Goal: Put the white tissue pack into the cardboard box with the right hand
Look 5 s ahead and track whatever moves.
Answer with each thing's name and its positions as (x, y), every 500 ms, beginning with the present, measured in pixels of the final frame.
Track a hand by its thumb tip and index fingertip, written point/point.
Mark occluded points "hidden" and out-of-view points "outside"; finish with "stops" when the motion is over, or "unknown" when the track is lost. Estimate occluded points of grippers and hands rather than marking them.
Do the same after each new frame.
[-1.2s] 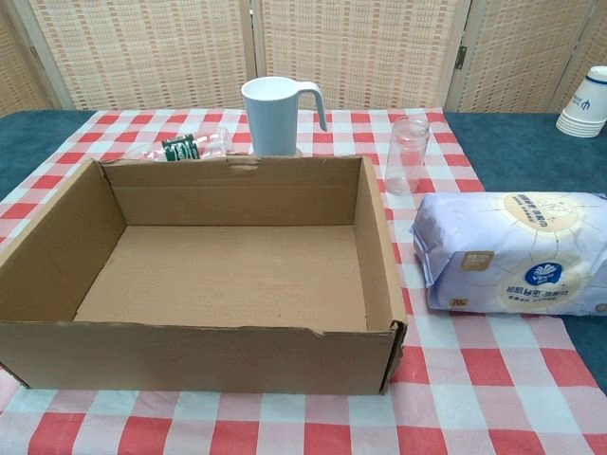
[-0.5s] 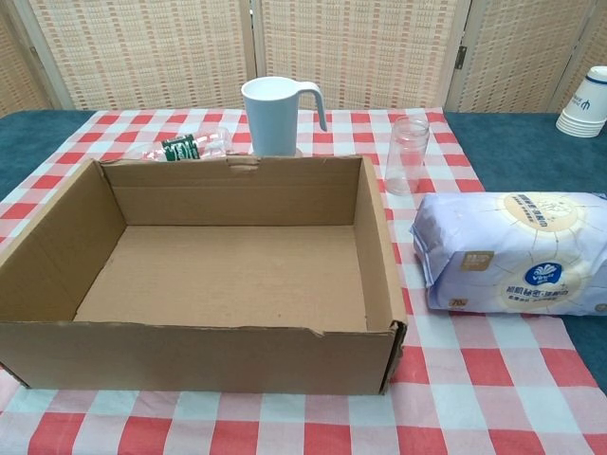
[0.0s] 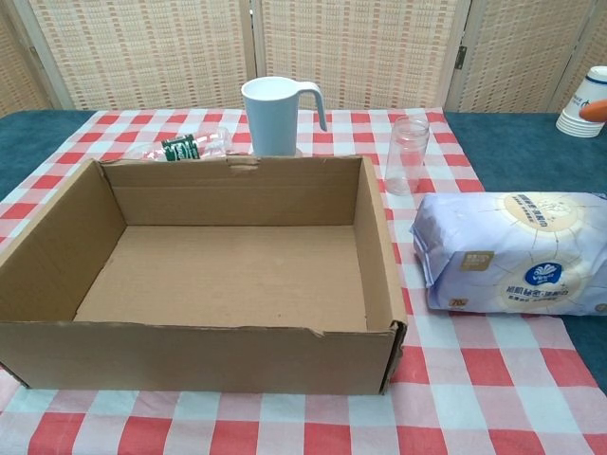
white and lavender tissue pack: (525, 252) (525, 252) (525, 252) (525, 252) (525, 252) (529, 252) (536, 243) (496, 169) (399, 108) (261, 176) (221, 219)
right robot hand: (605, 232)/(580, 114) (595, 251)/(519, 128) (563, 262)/(493, 150) (553, 274)/(486, 170) (546, 284)/(481, 186) (544, 281)/(490, 191) (546, 266)/(505, 182) (501, 194)/(454, 97) (401, 136)/(346, 24) (270, 200)/(219, 94) (228, 241)/(185, 147)

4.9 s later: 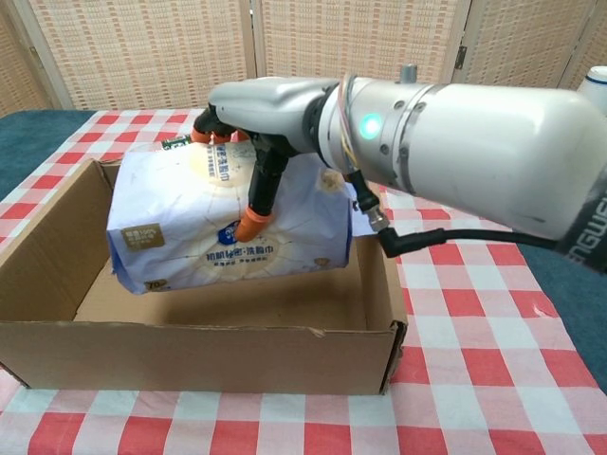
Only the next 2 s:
white and lavender tissue pack: (230, 214) (194, 233) (212, 263) stops
right robot hand: (237, 237)/(193, 142) (202, 254)/(163, 161) (235, 240)/(182, 131) (408, 121)/(375, 0) outside

